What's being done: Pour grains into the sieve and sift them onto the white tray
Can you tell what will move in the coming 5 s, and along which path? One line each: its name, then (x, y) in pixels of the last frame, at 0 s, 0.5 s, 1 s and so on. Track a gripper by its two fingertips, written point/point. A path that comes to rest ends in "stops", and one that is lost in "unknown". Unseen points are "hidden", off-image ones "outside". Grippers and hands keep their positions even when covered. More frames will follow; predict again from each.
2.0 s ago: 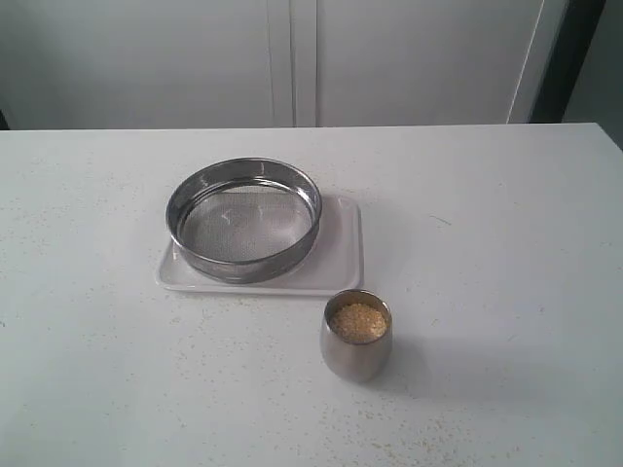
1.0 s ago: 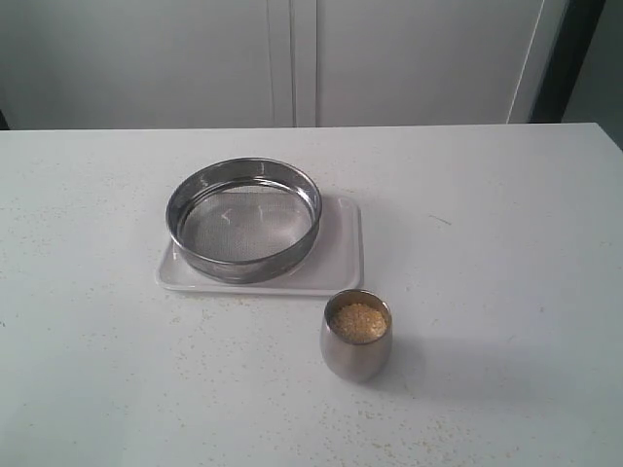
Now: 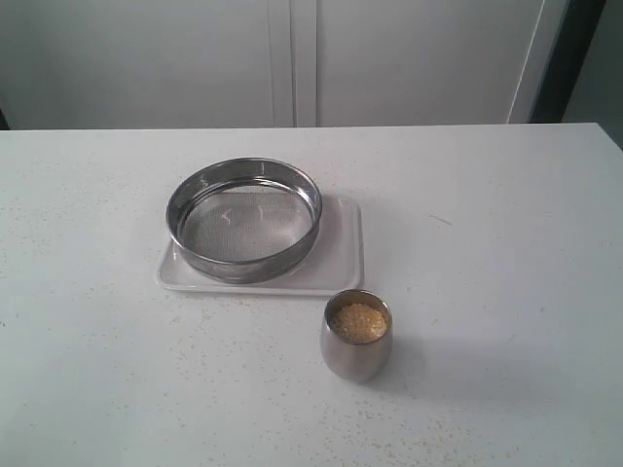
robot's right gripper: outside outside (565, 269)/(565, 269) (497, 321)/(497, 321) (437, 351)/(437, 351) (416, 364)/(417, 363) (395, 374)/(451, 328) (389, 387)/(441, 333) (378, 393)/(424, 333) (361, 384)/(403, 320) (333, 378)/(369, 306)

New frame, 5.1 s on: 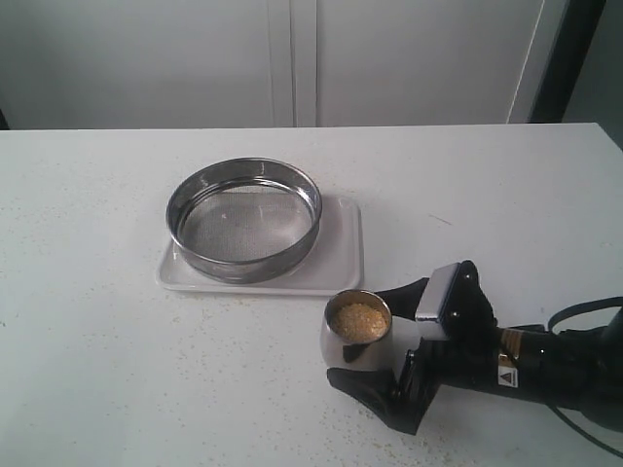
small steel cup: (356, 336) (355, 334) (354, 332) (353, 331) (353, 331) (355, 326) (358, 284) (362, 219) (341, 199) (321, 162) (301, 125)
yellow grains: (358, 329) (358, 328) (357, 327) (356, 326) (356, 326) (357, 322) (360, 281) (364, 217) (344, 197) (323, 159) (303, 121)
robot's right gripper: (330, 375)/(366, 303) (325, 373)/(361, 306) (312, 378)/(346, 308) (316, 367)/(341, 315) (316, 367)/(341, 315) (316, 367)/(342, 315) (315, 317)/(345, 270) (317, 246)/(354, 208) (300, 232)/(337, 197) (273, 198)/(312, 159) (267, 155)/(313, 123)

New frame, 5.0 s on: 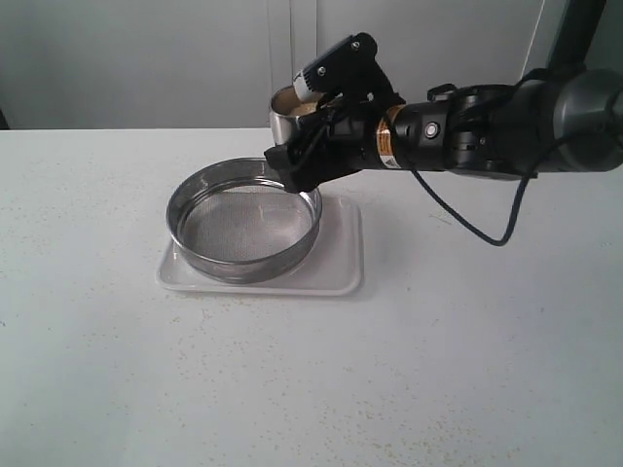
small steel cup: (301, 125) (295, 100) (276, 117) (284, 152) (285, 156) (286, 161) (289, 161) (292, 156) (295, 155) (300, 168) (297, 168)
yellow grains: (303, 121) hidden hidden hidden hidden hidden hidden hidden hidden (274, 197) (266, 212)
robot's right gripper: (267, 155)/(313, 123) (261, 124)/(312, 102) (238, 159)/(288, 135) (253, 167)/(302, 142) (268, 168)/(313, 137) (278, 178)/(314, 135) (291, 189)/(317, 142) (299, 178)/(317, 126) (298, 173)/(307, 119) (305, 186)/(309, 133) (305, 185)/(305, 131)

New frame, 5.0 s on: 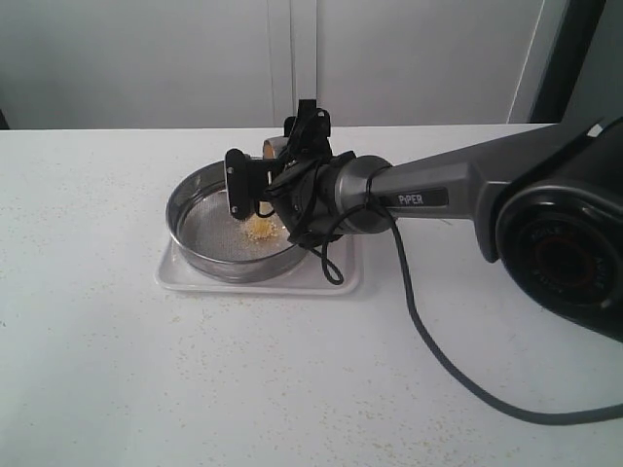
small steel cup: (297, 168) (297, 168) (293, 165) (290, 162) (291, 158) (296, 155) (299, 150) (284, 144) (279, 147) (276, 150) (273, 153)
yellow grains: (266, 212) (263, 223) (259, 228) (256, 233) (254, 236) (256, 236) (259, 234) stops
robot's right gripper: (305, 185)/(305, 131) (305, 185)/(305, 131) (304, 185)/(300, 131) (303, 175)/(298, 120) (311, 171)/(299, 116) (316, 169)/(296, 116) (326, 163)/(301, 112) (310, 154)/(280, 104) (308, 155)/(271, 110) (295, 152)/(255, 107) (299, 160)/(260, 116)

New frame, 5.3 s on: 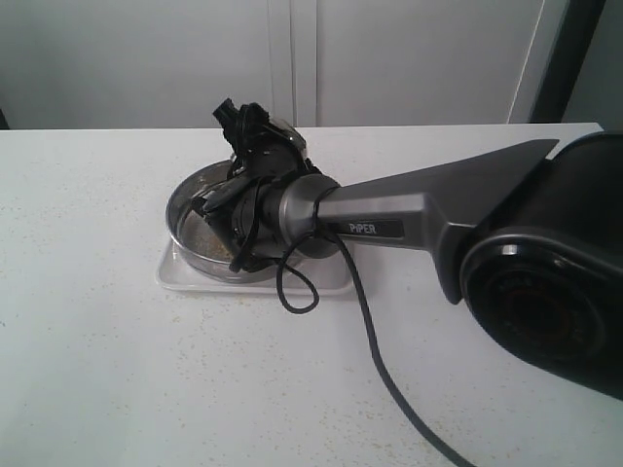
small steel cup: (272, 156) (278, 159) (282, 166) (274, 175) (253, 174) (259, 164) (296, 158) (334, 151) (372, 144) (433, 152) (469, 178)
robot's right gripper: (300, 161)/(260, 118) (300, 164)/(265, 118) (308, 190)/(297, 135) (301, 216)/(310, 158) (239, 212)/(272, 160) (246, 204)/(290, 162) (283, 187)/(333, 155) (310, 185)/(363, 159) (327, 166)/(378, 151) (406, 162)/(456, 155) (434, 186)/(483, 181)

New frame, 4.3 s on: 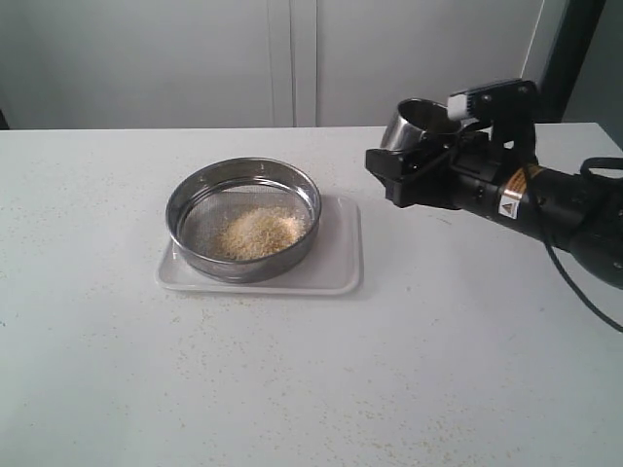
small steel cup: (416, 139) (452, 166) (484, 192) (484, 213) (487, 222) (489, 226) (491, 229) stops
robot's right gripper: (369, 157)/(419, 147) (424, 173)/(474, 165) (440, 203)/(489, 199) (442, 220)/(491, 211) (446, 228)/(495, 220) (452, 229)/(503, 221) (453, 235)/(503, 226) (452, 238)/(509, 229) (447, 234)/(516, 224) (450, 210)/(522, 198) (437, 180)/(508, 163)

